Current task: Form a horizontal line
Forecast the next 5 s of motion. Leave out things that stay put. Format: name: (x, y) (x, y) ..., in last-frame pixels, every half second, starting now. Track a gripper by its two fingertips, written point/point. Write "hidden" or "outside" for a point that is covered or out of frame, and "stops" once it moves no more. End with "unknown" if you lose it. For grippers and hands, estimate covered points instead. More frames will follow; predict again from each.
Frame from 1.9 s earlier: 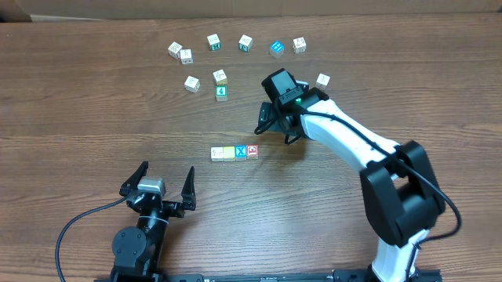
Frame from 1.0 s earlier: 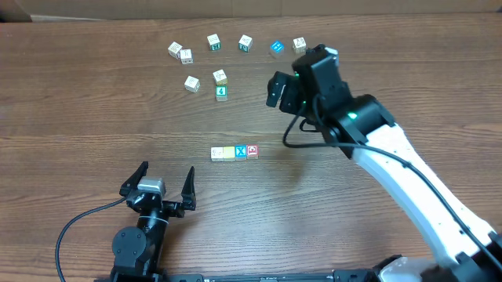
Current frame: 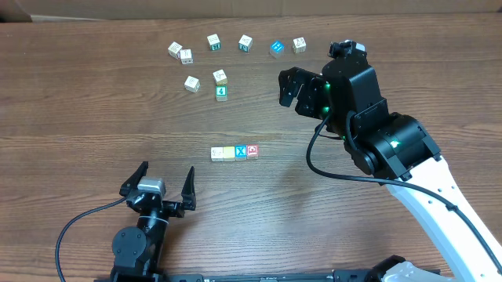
robot's right gripper: (284, 78)/(325, 88) (331, 57)/(369, 76) (354, 51)/(390, 74) (347, 100)/(382, 120) (348, 129)/(383, 148) (350, 129)/(386, 148) (359, 129)/(397, 148) (343, 121)/(384, 125) (333, 132)/(372, 132) (327, 138)/(364, 137) (327, 139)/(364, 138)

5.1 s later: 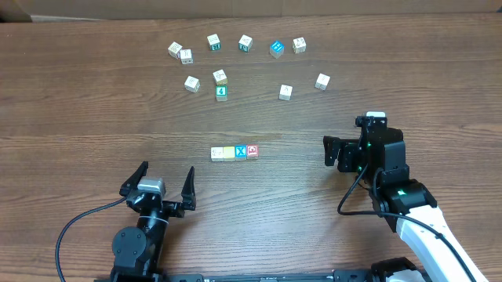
robot's right gripper: (327, 139)/(364, 138) (327, 138)/(363, 138) (327, 138)/(363, 138) (327, 138)/(363, 138) (327, 138)/(363, 137) (327, 143)/(364, 141) (329, 149)/(365, 143) (330, 153)/(366, 147) (330, 154)/(366, 147) (331, 152)/(367, 144) (332, 158)/(368, 152)

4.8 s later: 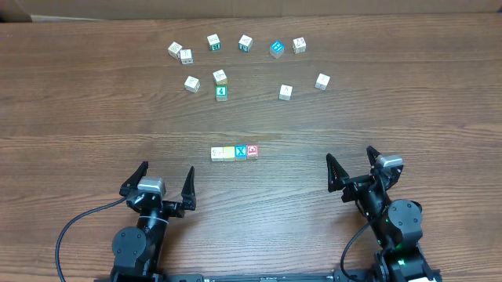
robot's right gripper: (331, 155)/(367, 148) (333, 163)/(369, 158) (334, 166)/(370, 161) (334, 167)/(370, 161) (336, 165)/(373, 158) (337, 164)/(374, 157) (340, 163)/(378, 155) stops

